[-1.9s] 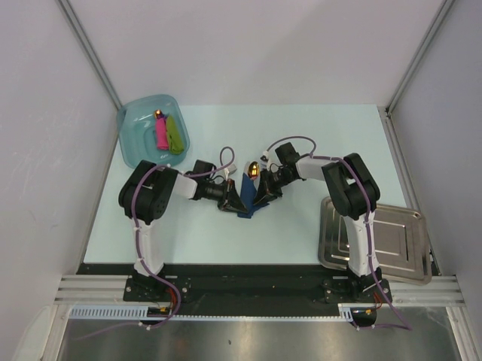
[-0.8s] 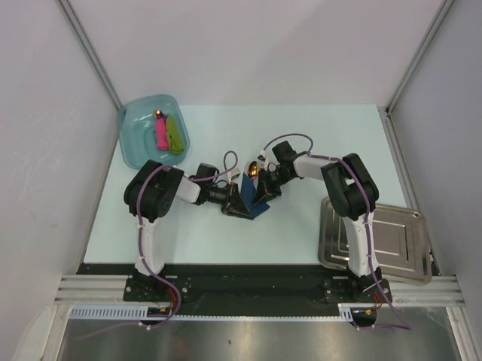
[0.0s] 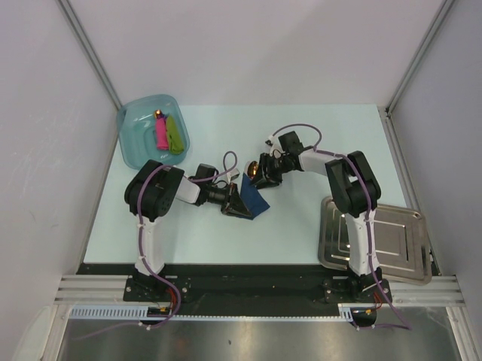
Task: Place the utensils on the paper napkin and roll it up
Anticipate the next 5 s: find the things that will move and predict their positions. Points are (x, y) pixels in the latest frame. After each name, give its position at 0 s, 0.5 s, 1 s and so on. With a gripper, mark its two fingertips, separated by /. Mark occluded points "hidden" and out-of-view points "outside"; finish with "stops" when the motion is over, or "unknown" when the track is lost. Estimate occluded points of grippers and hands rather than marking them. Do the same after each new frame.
dark blue paper napkin: (252, 199) (252, 199) (250, 196) (247, 185) (247, 167) (244, 160) (241, 163) (239, 162) (238, 156) stops
iridescent gold spoon: (250, 185) (250, 185) (248, 182) (246, 170) (245, 149) (241, 140) (236, 144) (235, 142) (236, 138) stops
silver table knife: (245, 188) (245, 188) (243, 186) (241, 174) (239, 152) (233, 140) (226, 142) (225, 139) (226, 133) stops
robot's left gripper: (250, 215)/(251, 215) (250, 215)/(250, 215) (245, 206)/(248, 203) (223, 177)/(229, 176) (221, 154)/(229, 157) (225, 137)/(232, 152) (240, 140)/(242, 154) (240, 144)/(241, 152) (239, 142)/(240, 147) stops
robot's right gripper: (251, 185)/(257, 188) (248, 187)/(250, 188) (248, 186)/(248, 186) (245, 172)/(245, 172) (243, 148)/(243, 148) (239, 137)/(239, 137) (230, 144)/(230, 144) (229, 142)/(229, 142) (230, 134)/(230, 134) stops

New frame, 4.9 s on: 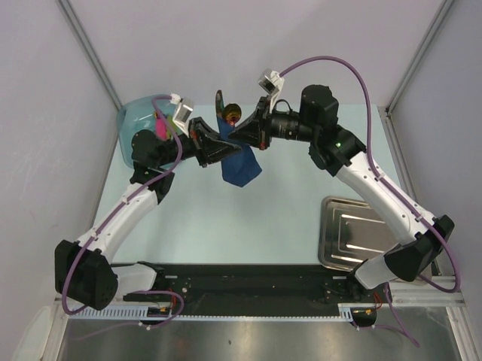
dark blue paper napkin: (239, 156) (238, 153) (231, 145) (226, 140) (224, 139) (222, 137) (223, 135) (222, 137) (224, 130) (220, 122) (217, 118)
iridescent gold spoon: (236, 136) (236, 133) (228, 122) (221, 117) (220, 116) (218, 114) (217, 113) (222, 115) (215, 107) (212, 100) (210, 97)
silver table knife: (224, 135) (224, 132) (216, 124) (210, 119) (208, 118) (206, 116) (206, 115) (212, 118) (203, 110) (202, 104) (199, 101)
robot's left gripper: (242, 145)/(242, 146) (241, 140)/(241, 141) (231, 129)/(231, 129) (227, 125)/(227, 125) (226, 125)/(226, 125) (224, 123)/(224, 123) (224, 123)/(224, 123) (231, 127)/(231, 127) (223, 116)/(223, 116) (219, 109)/(219, 109) (217, 103)/(217, 103)
robot's right gripper: (229, 133)/(229, 133) (229, 132)/(229, 132) (232, 137)/(241, 122) (248, 142)/(249, 141) (248, 145)/(251, 140) (242, 149)/(243, 147) (244, 141)/(244, 141) (231, 143)/(231, 143) (247, 125)/(253, 119) (237, 121)/(249, 109) (223, 133)/(235, 120)

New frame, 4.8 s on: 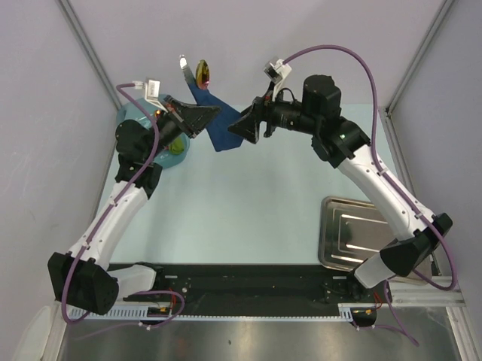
dark blue paper napkin: (219, 120) (214, 116) (215, 117) (216, 119) (214, 119) (212, 119) (211, 120) (216, 125) (220, 130) (220, 133) (220, 135)
iridescent gold spoon: (211, 98) (208, 95) (207, 95) (206, 97) (207, 97) (207, 98) (209, 99) (214, 106) (218, 111) (217, 114) (217, 117)
silver table knife: (200, 102) (198, 100) (197, 101) (196, 102) (196, 103) (197, 103) (198, 104) (203, 110) (207, 114) (207, 116) (206, 119)
robot's left gripper: (219, 106)/(219, 106) (217, 102)/(217, 102) (216, 103)/(216, 103) (216, 108)/(216, 108) (214, 103)/(214, 103) (216, 104)/(216, 104) (220, 109)/(220, 109) (226, 116)/(226, 116) (229, 120)/(229, 120) (229, 123)/(229, 123) (219, 116)/(222, 123)
robot's right gripper: (228, 128)/(241, 114) (219, 136)/(229, 123) (221, 137)/(237, 120) (214, 143)/(231, 119) (211, 146)/(224, 125) (214, 140)/(221, 128) (213, 144)/(221, 129) (214, 146)/(221, 131) (214, 146)/(218, 137) (214, 146)/(214, 145) (214, 147)/(214, 147)

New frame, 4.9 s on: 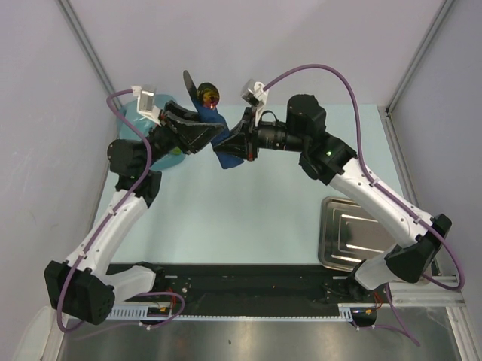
dark blue paper napkin: (220, 135) (219, 135) (219, 135) (218, 134) (218, 134) (218, 134) (217, 132) (215, 130) (208, 124) (198, 115) (167, 109)
iridescent gold spoon: (217, 117) (217, 117) (216, 116) (216, 114) (215, 115) (215, 116) (215, 114) (214, 111) (208, 104) (198, 94) (169, 94)
silver table knife: (206, 119) (206, 119) (206, 119) (205, 118) (205, 118) (205, 118) (205, 116) (204, 115) (198, 109) (188, 100) (161, 97)
robot's left gripper: (223, 117)/(224, 123) (221, 121)/(223, 128) (225, 128)/(225, 128) (224, 125)/(224, 125) (224, 127)/(224, 127) (222, 129)/(222, 133) (222, 131)/(222, 132) (220, 127)/(220, 128) (219, 129)/(218, 130) (208, 116)/(208, 116) (171, 112)/(172, 112)
robot's right gripper: (214, 146)/(214, 145) (213, 148)/(213, 147) (212, 148)/(213, 147) (212, 150)/(215, 144) (215, 149)/(215, 149) (215, 148)/(215, 148) (214, 148)/(214, 148) (214, 152)/(216, 146) (217, 153)/(217, 152) (221, 155)/(232, 137) (235, 139)/(249, 127)

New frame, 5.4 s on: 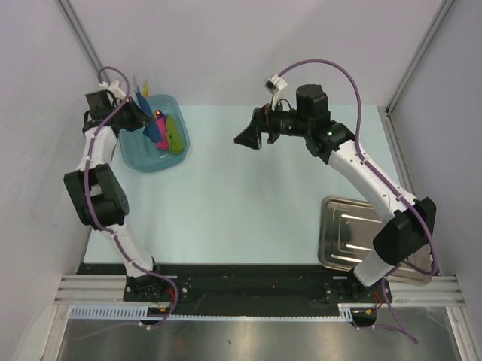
dark blue paper napkin: (148, 119) (144, 134) (146, 138) (147, 140) (149, 139) (151, 144) (150, 144) (147, 146) stops
iridescent gold spoon: (150, 106) (145, 124) (148, 128) (149, 130) (151, 130) (152, 135) (151, 136) stops
silver table knife: (143, 108) (139, 128) (142, 132) (142, 133) (144, 133) (145, 135) stops
robot's left gripper: (152, 120)/(153, 120) (146, 136)/(146, 135) (149, 139)/(149, 139) (149, 140)/(150, 140) (151, 140)/(152, 140) (152, 145)/(153, 144) (149, 146)/(154, 141) (141, 146)/(150, 139) (136, 142)/(150, 135) (143, 114)/(165, 112) (184, 133)/(207, 137)
robot's right gripper: (235, 140)/(249, 129) (235, 140)/(249, 130) (233, 145)/(247, 135) (230, 144)/(244, 134) (228, 143)/(242, 133) (227, 143)/(241, 133) (227, 143)/(241, 133) (226, 143)/(241, 133) (228, 143)/(241, 132) (247, 137)/(262, 128) (296, 142)/(314, 142)

